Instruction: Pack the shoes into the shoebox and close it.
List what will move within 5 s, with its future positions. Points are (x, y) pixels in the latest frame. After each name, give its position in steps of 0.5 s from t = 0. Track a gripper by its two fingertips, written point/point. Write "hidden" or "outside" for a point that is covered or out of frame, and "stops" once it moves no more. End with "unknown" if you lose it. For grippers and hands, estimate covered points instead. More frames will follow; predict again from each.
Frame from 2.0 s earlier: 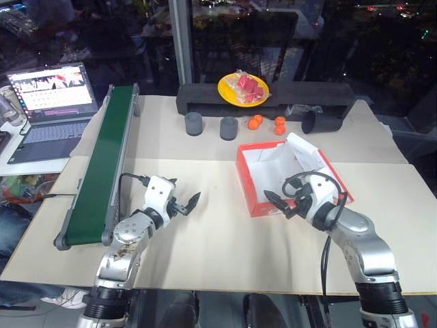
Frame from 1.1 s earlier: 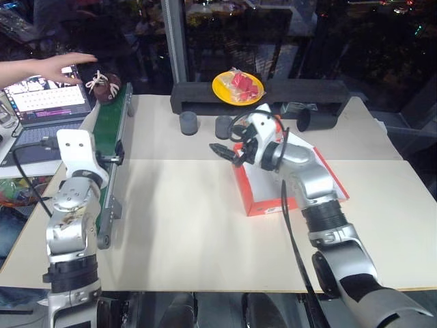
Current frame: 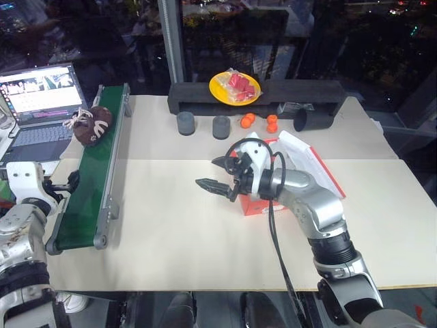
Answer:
brown shoe with white laces: (92, 126) (85, 147) (81, 166) (180, 128) (223, 107) (251, 109) (258, 109) (283, 84) (275, 155) (275, 178) (274, 178)
left gripper: (42, 168)/(78, 170) (55, 174)/(88, 179) (70, 166)/(94, 174) (182, 131)/(196, 141) (222, 117)/(234, 126) (249, 125)/(261, 133) (258, 126)/(271, 134) (182, 143)/(200, 154) (190, 154)/(210, 167) (190, 154)/(212, 165) (153, 152)/(179, 159)
right gripper: (195, 180)/(211, 161) (195, 180)/(211, 159) (202, 178)/(218, 158) (214, 105)/(221, 113) (277, 76)/(275, 99) (268, 92)/(270, 106) (267, 94)/(270, 103) (286, 68)/(290, 77) (272, 143)/(277, 136) (266, 162)/(270, 153) (248, 158)/(256, 145)

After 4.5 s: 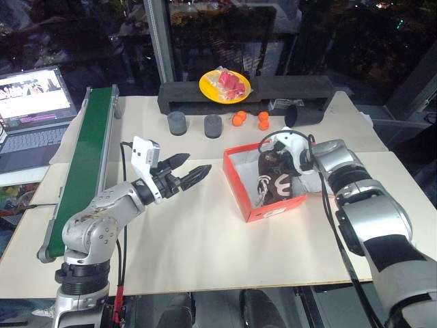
brown shoe with white laces: hidden hidden hidden (20, 73) (51, 91) (81, 108) (91, 126) (89, 145) (88, 156) (169, 87) (223, 77)
left gripper: (190, 154)/(212, 165) (153, 152)/(179, 159) (116, 149)/(146, 153) (86, 153)/(119, 155) (69, 157)/(102, 160) (52, 161)/(85, 164) (51, 161)/(83, 164) (65, 162)/(91, 167) (80, 160)/(100, 167) (162, 100)/(176, 106) (213, 92)/(227, 98)
right gripper: (266, 162)/(270, 153) (248, 158)/(256, 145) (230, 153)/(243, 138) (214, 154)/(229, 136) (203, 162)/(218, 143) (193, 170)/(208, 150) (188, 172)/(204, 151) (195, 171)/(212, 150) (201, 169)/(218, 148) (213, 93)/(221, 102) (240, 70)/(244, 87)

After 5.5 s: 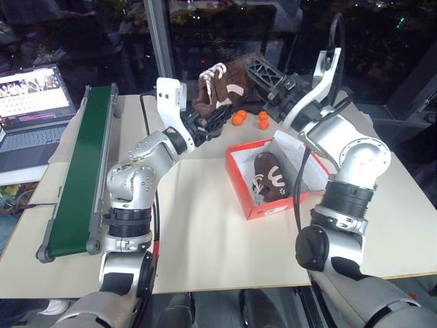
brown shoe with white laces: (272, 178) (272, 178) (272, 178) (272, 178) (272, 178) (272, 178) (272, 178) (274, 183) (279, 183) (282, 180) (282, 178)
brown shoe with white laces: (227, 85) (227, 80) (226, 83) (243, 93) (251, 122) (264, 157) (264, 176) (263, 187) stops
red shoebox with hinged lid: (272, 177) (272, 177) (272, 177) (272, 177) (272, 177) (274, 178) (275, 178) (276, 183) (278, 184) (281, 182) (282, 181)
left gripper: (220, 98)/(233, 105) (219, 96)/(233, 102) (218, 97)/(231, 104) (194, 111)/(214, 118) (174, 126)/(199, 133) (174, 128)/(200, 136) (173, 130)/(199, 138) (165, 136)/(191, 143) (161, 138)/(188, 145) (164, 139)/(190, 148) (190, 142)/(211, 158)
right gripper: (245, 59)/(249, 78) (251, 69)/(253, 82) (248, 73)/(251, 83) (263, 78)/(267, 86) (269, 102)/(273, 107) (275, 139)/(279, 137) (270, 162)/(274, 156) (252, 174)/(258, 167) (248, 182)/(250, 171) (253, 185)/(246, 170) (292, 201)/(293, 185)

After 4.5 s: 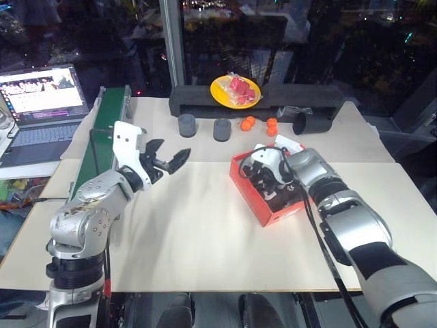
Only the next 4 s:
brown shoe with white laces: (282, 180) (282, 178) (282, 176) (282, 176) (279, 174) (257, 180) (256, 180) hidden hidden
brown shoe with white laces: (267, 189) (267, 187) (266, 185) (265, 184) (264, 184) (234, 182) (232, 182) hidden hidden
red shoebox with hinged lid: (281, 182) (282, 181) (283, 179) (281, 179) (279, 176) (257, 176) (252, 176) (251, 179) (250, 181)
left gripper: (164, 139)/(190, 148) (190, 142)/(211, 158) (217, 144)/(231, 168) (213, 144)/(227, 170) (207, 143)/(222, 168) (207, 143)/(222, 168) (200, 142)/(216, 167) (192, 150)/(211, 171) (188, 155)/(211, 170)
right gripper: (253, 185)/(246, 170) (292, 201)/(293, 185) (332, 216)/(340, 199) (324, 210)/(332, 193) (317, 194)/(327, 178) (298, 189)/(307, 182) (294, 176)/(302, 167) (265, 181)/(277, 171) (250, 178)/(269, 165)

